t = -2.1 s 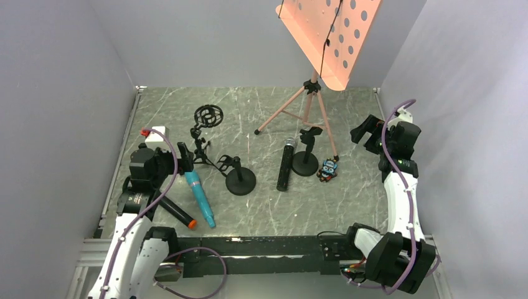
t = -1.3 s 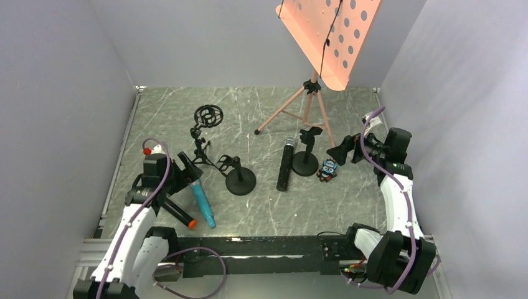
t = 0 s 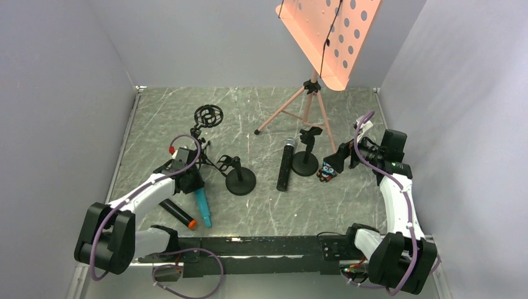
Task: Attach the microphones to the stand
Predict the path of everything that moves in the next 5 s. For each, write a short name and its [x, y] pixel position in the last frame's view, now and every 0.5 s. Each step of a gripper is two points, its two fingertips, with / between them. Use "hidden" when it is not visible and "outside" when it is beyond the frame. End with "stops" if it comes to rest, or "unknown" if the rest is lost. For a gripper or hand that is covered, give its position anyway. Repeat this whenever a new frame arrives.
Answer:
blue microphone: [200, 198] [198, 195] [197, 181] [201, 163] [219, 145] [234, 136] [235, 140] stops
robot's left gripper: [196, 188]/[201, 185] [193, 185]/[200, 182] [196, 165]/[203, 166] [202, 155]/[209, 162] [224, 136]/[228, 144] [239, 128]/[242, 136] [241, 132]/[244, 140] [241, 136]/[244, 144] stops
robot's right gripper: [324, 158]/[340, 147] [324, 158]/[340, 146] [323, 162]/[337, 148] [316, 182]/[320, 157] [308, 191]/[307, 166] [302, 189]/[297, 163] stops

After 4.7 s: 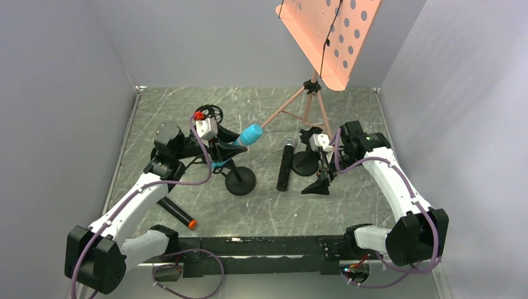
blue microphone: [238, 145] [238, 140] [239, 131] [231, 134] [217, 146] [200, 162] [197, 165] [203, 168] [213, 168] [219, 165] [221, 164]
robot's left gripper: [245, 139]/[247, 148] [244, 133]/[246, 141] [244, 124]/[247, 132] [243, 120]/[246, 130] [218, 136]/[224, 145] [202, 151]/[209, 158] [199, 154]/[206, 161] [203, 158]/[210, 165] [220, 156]/[224, 164] [224, 154]/[228, 162] [224, 154]/[228, 162]
robot's right gripper: [301, 192]/[295, 167] [301, 187]/[293, 163] [295, 184]/[286, 159] [272, 167]/[265, 141] [251, 177]/[245, 151] [240, 180]/[236, 158] [231, 174]/[228, 162] [235, 176]/[230, 154] [234, 161]/[223, 134] [222, 172]/[211, 151] [217, 163]/[211, 151]

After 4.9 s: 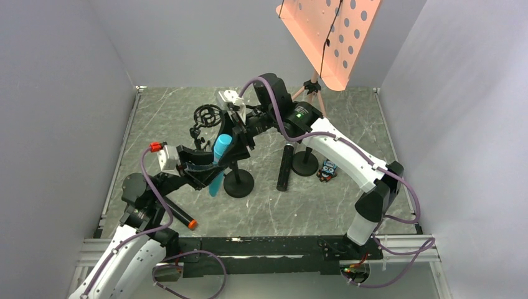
blue microphone: [219, 165] [231, 150] [239, 137] [240, 134] [239, 136] [238, 137] [237, 140] [235, 145] [233, 151] [232, 154] [227, 155]
robot's left gripper: [224, 154]/[228, 162] [207, 150]/[223, 171] [201, 153]/[212, 163] [211, 159]/[212, 161] [216, 161]/[217, 164] [220, 163]/[222, 167] [221, 163]/[223, 170] [221, 163]/[224, 170] [217, 158]/[224, 173] [202, 153]/[217, 175] [200, 155]/[218, 174]
robot's right gripper: [217, 163]/[211, 151] [226, 157]/[222, 144] [239, 132]/[237, 118] [239, 133]/[237, 120] [237, 134]/[235, 121] [236, 134]/[234, 121] [235, 137]/[233, 125] [236, 146]/[234, 134] [236, 152]/[234, 139] [233, 156]/[231, 144] [226, 157]/[224, 145]

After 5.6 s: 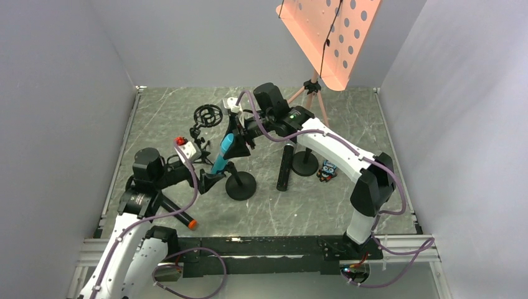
blue microphone: [222, 156] [221, 159] [222, 164] [226, 163] [227, 162] [227, 162] [222, 161] [202, 155] [175, 153] [163, 133] [158, 100]
black round-base microphone stand: [238, 182] [238, 182] [238, 182] [238, 182] [238, 182] [238, 182] [231, 181] [211, 176] [184, 174] [172, 154] [168, 122]
robot's left gripper: [210, 154]/[223, 175] [197, 152]/[215, 173] [197, 155]/[215, 174] [205, 155]/[220, 176] [215, 155]/[225, 178] [225, 163]/[230, 177] [222, 165]/[226, 174] [198, 158]/[207, 165] [167, 161]/[179, 163] [151, 138]/[163, 138] [153, 104]/[163, 105]
robot's right gripper: [223, 158]/[221, 147] [221, 160]/[219, 150] [224, 169]/[222, 151] [237, 155]/[236, 133] [268, 190]/[257, 165] [274, 201]/[262, 178] [276, 199]/[264, 174] [277, 201]/[266, 177] stops

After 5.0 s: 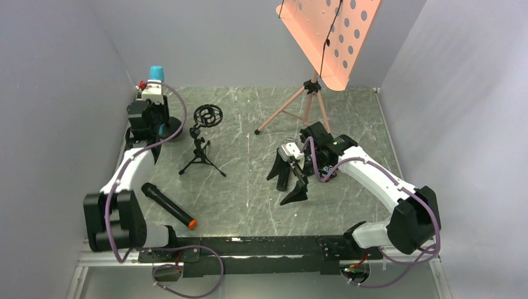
black tripod stand with shock mount: [203, 140] [203, 140] [203, 140] [203, 140] [203, 140] [203, 140] [203, 140] [204, 140] [218, 136] [231, 132] [239, 130]
robot's left gripper: [153, 104]/[164, 104] [154, 97]/[164, 98] [149, 99]/[170, 100] [127, 99]/[155, 95] [170, 131]/[191, 135] [185, 153]/[208, 157] [189, 151]/[209, 154] [193, 140]/[204, 142] [203, 137]/[203, 137] [204, 137]/[209, 139] [222, 108]/[237, 116]
robot's right gripper: [280, 203]/[267, 179] [279, 204]/[267, 181] [280, 204]/[267, 182] [281, 205]/[268, 182] [290, 202]/[280, 176] [301, 192]/[299, 167] [302, 192]/[300, 167] stops

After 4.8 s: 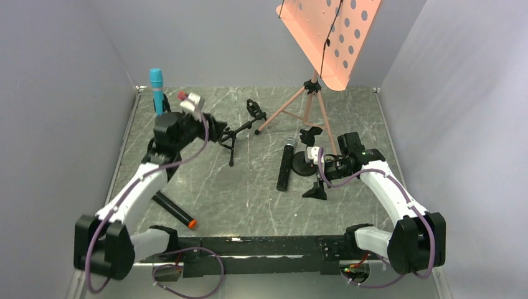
black tripod stand with shock mount: [239, 130] [239, 130] [239, 130] [230, 135] [232, 143] [254, 152] [263, 147] [260, 149] [254, 150] stops
robot's left gripper: [211, 116]/[226, 124] [237, 113]/[251, 124] [246, 118]/[255, 128] [250, 124]/[252, 127] [230, 121]/[233, 124] [261, 148]/[262, 151] [273, 141]/[274, 145] [265, 147]/[269, 158] [244, 138]/[258, 156] [219, 147]/[238, 158] [203, 166]/[225, 166]

